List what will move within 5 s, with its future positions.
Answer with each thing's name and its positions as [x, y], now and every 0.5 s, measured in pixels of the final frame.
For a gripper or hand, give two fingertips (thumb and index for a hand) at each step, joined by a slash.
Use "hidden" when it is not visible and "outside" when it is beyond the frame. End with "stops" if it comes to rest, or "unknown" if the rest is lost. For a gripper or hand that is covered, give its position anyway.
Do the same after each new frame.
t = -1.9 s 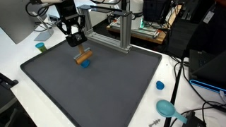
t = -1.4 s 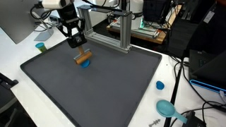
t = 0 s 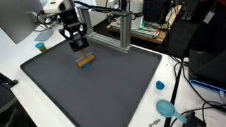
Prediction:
wooden roller with black grip block: [83, 53] [83, 53] [83, 54] [86, 55] [88, 54] [88, 48] [85, 53] [82, 58] stops
gripper: [76, 45]/[83, 43] [76, 46]/[83, 43] [77, 46]/[84, 43] [80, 48]/[87, 45] [82, 46]/[89, 43] [84, 37]/[93, 35] [80, 45]/[88, 43] [77, 52]/[85, 50] stops

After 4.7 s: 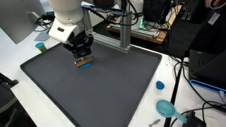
wooden roller with black grip block: [83, 58] [83, 57] [82, 57] [82, 56] [82, 56] [78, 52] [74, 42] [92, 30] [100, 29] [104, 25] [108, 20]
human hand: [211, 4]/[206, 7] [209, 5]/[203, 8] [207, 5]/[202, 9] outside outside outside outside outside outside outside outside
gripper: [78, 52]/[86, 50] [78, 52]/[85, 50] [77, 52]/[85, 50] [77, 52]/[85, 50] [77, 51]/[85, 50] [72, 47]/[79, 47] [64, 32]/[73, 33] [90, 17]/[97, 18] [94, 17]/[100, 19] [95, 2]/[101, 3] [103, 0]/[109, 2]

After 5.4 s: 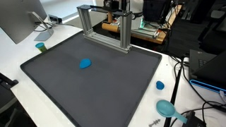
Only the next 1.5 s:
gripper: [106, 4]/[112, 5] [107, 6]/[113, 7] [105, 6]/[114, 6] [102, 0]/[113, 0]

